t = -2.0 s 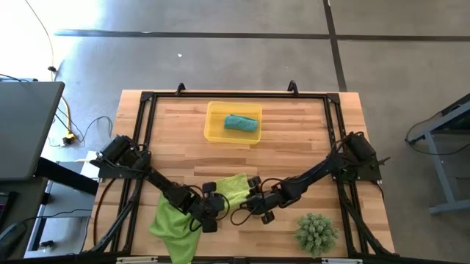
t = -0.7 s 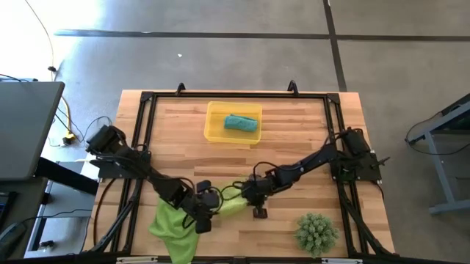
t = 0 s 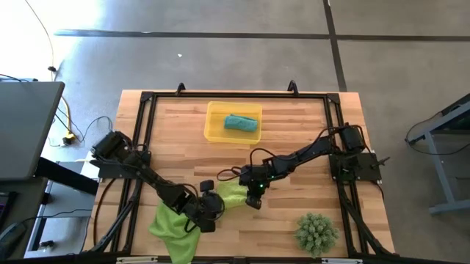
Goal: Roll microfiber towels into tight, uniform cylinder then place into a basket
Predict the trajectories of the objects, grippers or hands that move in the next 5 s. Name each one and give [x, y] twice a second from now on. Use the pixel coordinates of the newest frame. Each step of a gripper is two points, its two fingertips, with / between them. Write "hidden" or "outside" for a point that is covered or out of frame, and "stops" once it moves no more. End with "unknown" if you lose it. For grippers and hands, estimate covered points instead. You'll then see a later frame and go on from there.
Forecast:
robot's right gripper: [246, 201]/[246, 201] [246, 201]/[246, 198] [249, 207]/[245, 199] [248, 203]/[245, 195] [250, 199]/[247, 191] [248, 205]/[246, 196] [247, 199]/[246, 191] [249, 195]/[249, 194] [251, 207]/[251, 206] [250, 203]/[251, 202] [250, 203]/[250, 201]

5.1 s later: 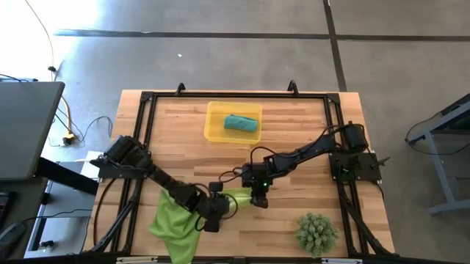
robot's right gripper: [251, 203]/[251, 200] [254, 205]/[251, 198] [250, 206]/[248, 199] [248, 198]/[246, 191] [250, 200]/[250, 198] [251, 208]/[251, 207] [251, 205]/[251, 204] [253, 208]/[252, 204] [253, 215]/[250, 208] [247, 210]/[244, 204] [244, 203]/[243, 197]

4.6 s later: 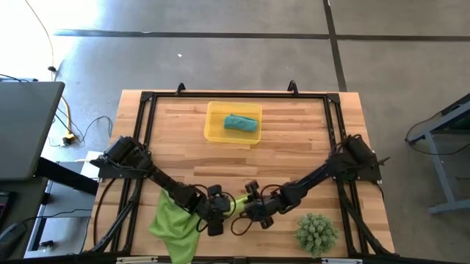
green microfiber towel: [234, 206] [233, 207] [231, 208] [230, 209] [230, 210] [229, 211] [228, 211] [228, 211] [229, 193] [232, 151] [235, 129]
robot's left gripper: [227, 209]/[227, 216] [224, 212]/[224, 220] [225, 204]/[225, 212] [229, 205]/[229, 213] [228, 207]/[228, 214] [227, 207]/[227, 215] [227, 207]/[227, 215] [221, 204]/[222, 211] [211, 198]/[212, 205] [208, 185]/[208, 193] [208, 170]/[209, 179]
robot's right gripper: [246, 208]/[244, 202] [244, 204]/[243, 197] [246, 207]/[246, 206] [245, 207]/[245, 205] [251, 207]/[249, 201] [239, 211]/[237, 202] [238, 211]/[235, 204] [241, 208]/[240, 205] [241, 205]/[241, 204] [238, 160]/[238, 160] [237, 120]/[237, 120]

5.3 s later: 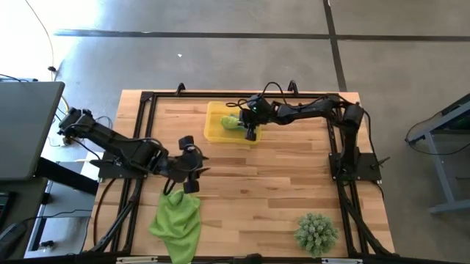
green microfiber towel: [236, 123] [237, 128] [238, 132] stops
green microfiber towel: [178, 224] [178, 224] [178, 224] [178, 224] [178, 224] [179, 224] [192, 222] [211, 220] [216, 218] [217, 217] [226, 209]
robot's left gripper: [209, 160]/[210, 168] [207, 149]/[208, 157] [204, 149]/[206, 157] [200, 149]/[202, 156] [186, 178]/[188, 184] [177, 198]/[179, 205] [200, 199]/[201, 206] [235, 189]/[236, 196] [219, 207]/[219, 214] [207, 218]/[207, 225] [218, 205]/[219, 212]
robot's right gripper: [238, 124]/[238, 124] [239, 127]/[239, 126] [235, 129]/[236, 122] [241, 131]/[242, 123] [249, 162]/[246, 154] [276, 210]/[273, 200] [272, 222]/[270, 211] [259, 229]/[257, 217] [256, 230]/[253, 219] stops

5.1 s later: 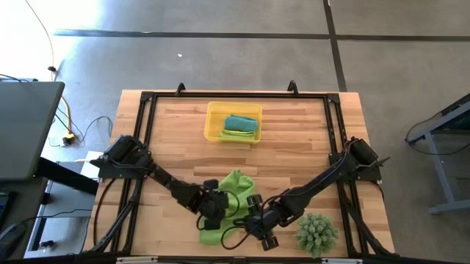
green microfiber towel: [228, 208] [231, 204] [230, 203] [230, 203] [230, 203] [230, 203] [230, 203] [230, 204] [232, 203] [241, 192] [244, 173]
robot's left gripper: [222, 202]/[222, 209] [213, 205]/[212, 213] [204, 202]/[203, 210] [211, 183]/[213, 191] [209, 185]/[210, 193] [209, 184]/[209, 192] [210, 182]/[210, 190] [223, 179]/[222, 187] [234, 181]/[232, 190] [233, 192]/[230, 201] [235, 184]/[234, 193]
robot's right gripper: [251, 234]/[248, 222] [239, 234]/[235, 222] [243, 213]/[241, 201] [248, 184]/[248, 174] [244, 185]/[243, 178] [243, 180]/[243, 177] [242, 174]/[242, 174] [242, 182]/[242, 182] [239, 188]/[239, 188] [239, 163]/[239, 163] [244, 167]/[244, 167]

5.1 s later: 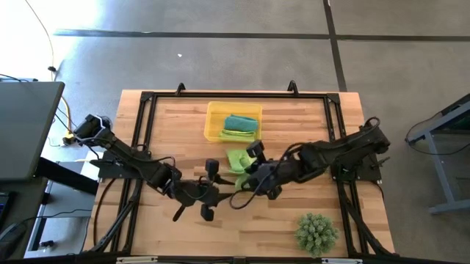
green microfiber towel: [245, 169] [245, 170] [245, 170] [245, 170] [245, 170] [240, 176] [233, 182] stops
robot's left gripper: [235, 184]/[234, 193] [239, 182]/[239, 190] [233, 174]/[234, 182] [230, 176]/[232, 184] [228, 180]/[229, 184] [226, 192]/[226, 192] [201, 204]/[201, 204] [196, 195]/[196, 195] [194, 194]/[194, 194] [194, 193]/[194, 193] [193, 190]/[193, 190]
robot's right gripper: [246, 170]/[246, 170] [241, 173]/[241, 173] [242, 172]/[242, 172] [241, 172]/[241, 172] [240, 172]/[240, 172] [239, 171]/[239, 171] [226, 184]/[226, 184] [235, 205]/[235, 199] [245, 201]/[242, 193] [241, 192]/[239, 185] [241, 190]/[241, 190]

